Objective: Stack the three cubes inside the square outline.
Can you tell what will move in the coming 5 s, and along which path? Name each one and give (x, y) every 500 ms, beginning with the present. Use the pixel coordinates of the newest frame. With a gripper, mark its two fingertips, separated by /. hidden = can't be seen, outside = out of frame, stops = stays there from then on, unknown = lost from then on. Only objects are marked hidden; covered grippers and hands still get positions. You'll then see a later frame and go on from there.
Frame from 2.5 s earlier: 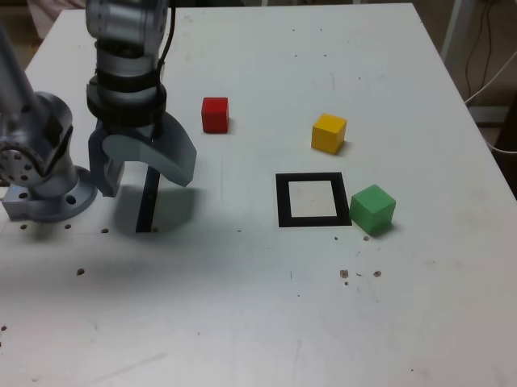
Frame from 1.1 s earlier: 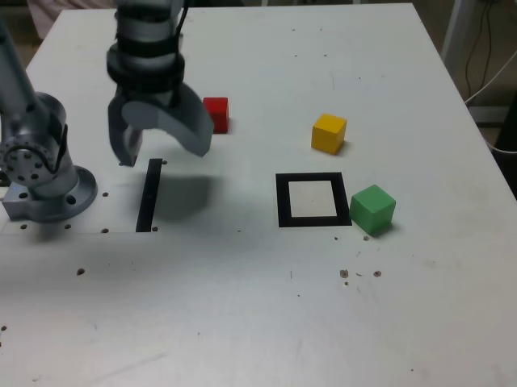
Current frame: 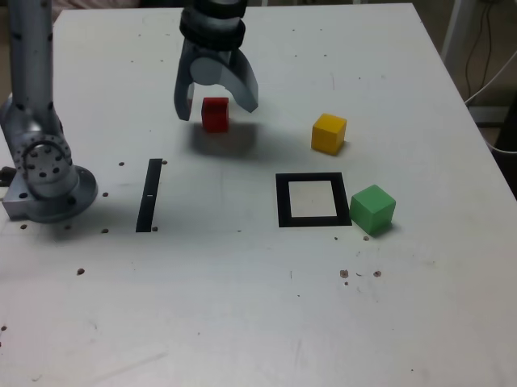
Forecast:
red cube: (215, 115) (215, 115) (215, 115) (215, 115) (214, 115) (222, 120) (251, 144) (281, 167) (300, 180) (305, 187) (308, 188)
gripper: (249, 126)/(191, 113) (248, 131)/(196, 119) (218, 127)/(199, 123) (217, 127)/(199, 123) (220, 127)/(201, 123) (231, 132)/(211, 128) (262, 159)/(239, 155) (292, 180)/(269, 174) (309, 192)/(286, 187) (311, 199)/(289, 194) (325, 206)/(291, 197)

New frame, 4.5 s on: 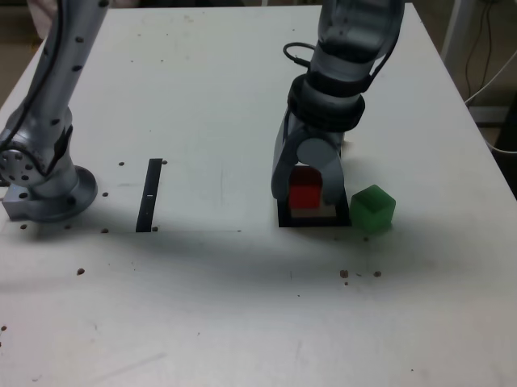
gripper: (311, 199)/(289, 194) (325, 206)/(291, 197) (354, 210)/(289, 193) (348, 191)/(281, 175) (340, 167)/(271, 151) (345, 151)/(280, 136) (361, 136)/(299, 119) (363, 137)/(304, 112) (360, 145)/(306, 117) (363, 165)/(312, 139) (327, 148)/(309, 139)

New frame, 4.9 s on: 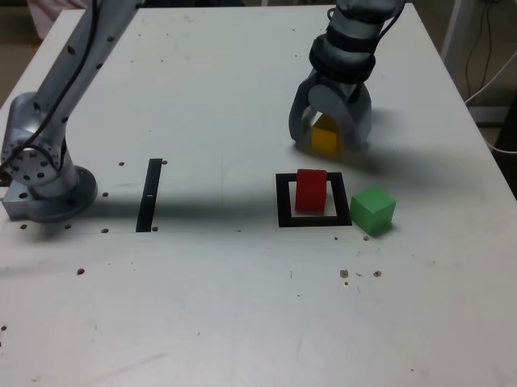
yellow cube: (328, 134) (323, 133) (316, 132) (308, 131) (303, 140) (308, 156) (311, 166) stops
gripper: (333, 152)/(309, 140) (327, 148)/(310, 138) (330, 144)/(312, 135) (317, 135)/(297, 126) (313, 156)/(290, 150) (317, 172)/(293, 167) (340, 187)/(296, 176) (357, 191)/(288, 172) (361, 175)/(290, 158) (373, 145)/(297, 128) (421, 160)/(340, 138)

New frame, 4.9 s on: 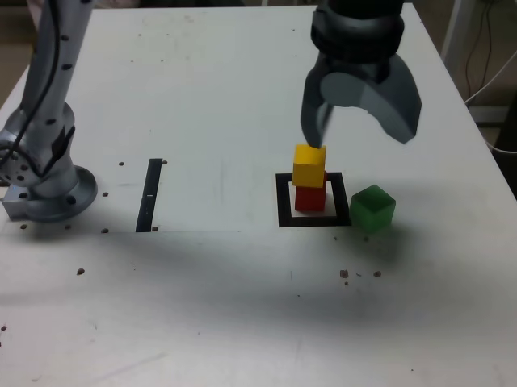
green cube: (372, 210) (372, 210) (372, 210) (372, 210) (372, 210) (373, 210) (373, 211) (369, 211) (366, 206) (362, 195) (344, 172)
gripper: (407, 157)/(327, 136) (421, 177)/(342, 152) (422, 198)/(346, 169) (420, 217)/(348, 185) (416, 232)/(349, 193) (414, 238)/(350, 200) (405, 237)/(354, 209) (372, 221)/(352, 210) (373, 220)/(353, 209) (380, 205)/(359, 194) (371, 159)/(348, 150)

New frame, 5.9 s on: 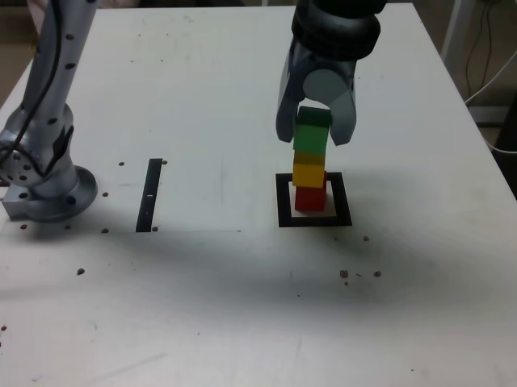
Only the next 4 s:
green cube: (312, 131) (312, 135) (312, 139) (313, 142) stops
gripper: (321, 139)/(298, 134) (319, 143)/(295, 137) (343, 155)/(295, 144) (360, 157)/(289, 139) (360, 140)/(287, 124) (367, 119)/(291, 105) (314, 113)/(239, 95) (229, 124)/(155, 104) (206, 166)/(133, 150)

